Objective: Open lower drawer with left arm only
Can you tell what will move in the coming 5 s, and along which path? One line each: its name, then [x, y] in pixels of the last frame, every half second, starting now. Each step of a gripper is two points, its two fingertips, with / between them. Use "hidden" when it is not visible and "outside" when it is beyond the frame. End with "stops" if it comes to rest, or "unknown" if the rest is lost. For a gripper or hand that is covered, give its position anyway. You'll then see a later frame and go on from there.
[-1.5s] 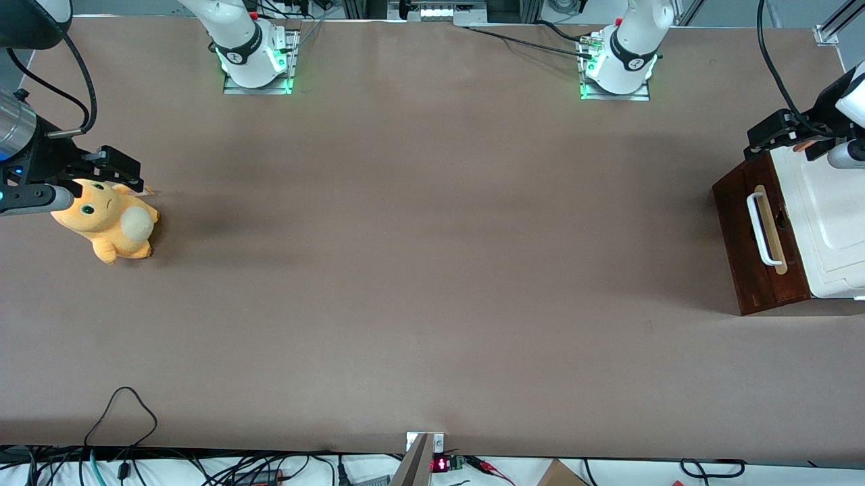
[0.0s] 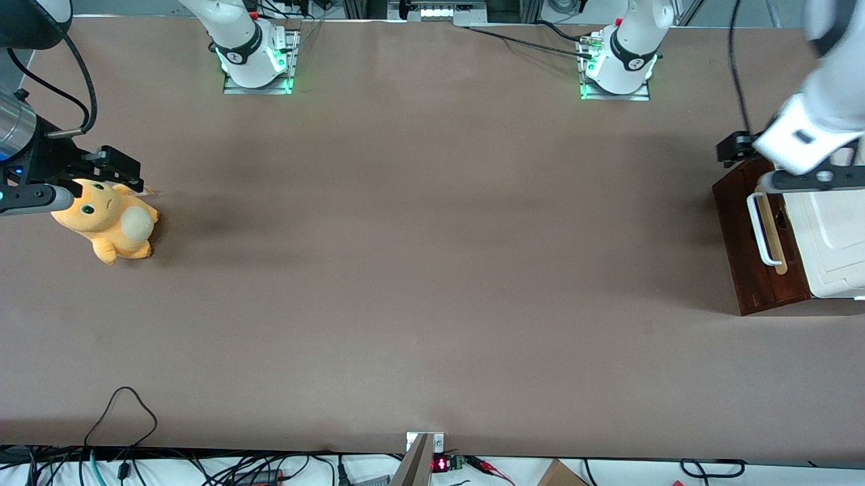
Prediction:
gripper: [727, 163]/[787, 159] [699, 177]/[750, 159] [707, 193]/[745, 178] [735, 211]/[768, 200] [743, 219]/[775, 209] [754, 223]/[780, 216] [754, 224]/[773, 219] [757, 223]/[774, 219] [762, 222]/[772, 219] stops

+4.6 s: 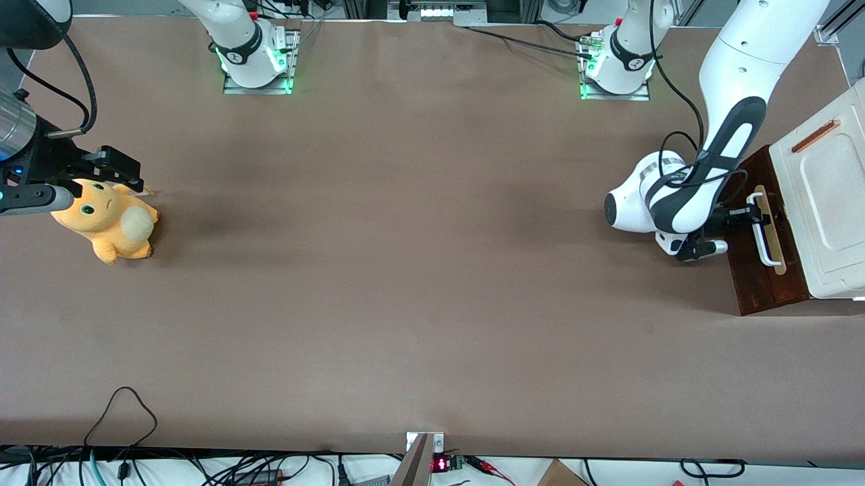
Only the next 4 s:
dark wooden drawer with white handle: [806, 229] [797, 229] [763, 231] [750, 232] stops
gripper: [763, 222]/[770, 220] [756, 224]/[762, 222] [719, 227]/[725, 225] [701, 231]/[710, 229] [680, 231]/[716, 218] [663, 199]/[716, 186] [683, 170]/[735, 167] [713, 167]/[766, 170] [713, 167]/[767, 170]

